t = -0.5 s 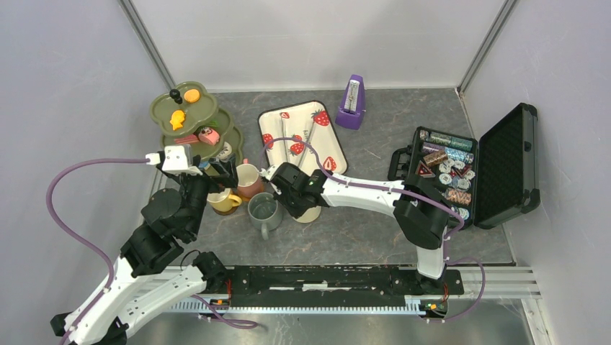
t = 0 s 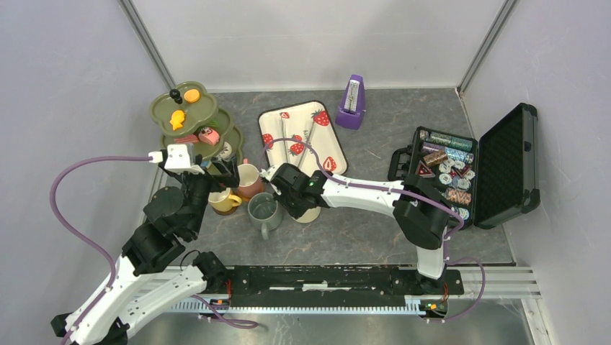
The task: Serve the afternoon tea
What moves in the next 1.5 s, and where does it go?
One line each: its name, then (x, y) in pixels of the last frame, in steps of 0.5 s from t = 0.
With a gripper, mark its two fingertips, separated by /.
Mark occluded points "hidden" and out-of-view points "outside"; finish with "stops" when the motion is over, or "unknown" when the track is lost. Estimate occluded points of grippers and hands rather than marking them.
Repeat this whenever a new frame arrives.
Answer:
robot's left gripper: (204, 153)/(236, 152) (207, 152)/(238, 151) (212, 140)/(244, 138) (204, 123)/(236, 119)
robot's right gripper: (292, 213)/(294, 210) (286, 208)/(298, 195) (303, 184)/(326, 161) (375, 159)/(408, 136)

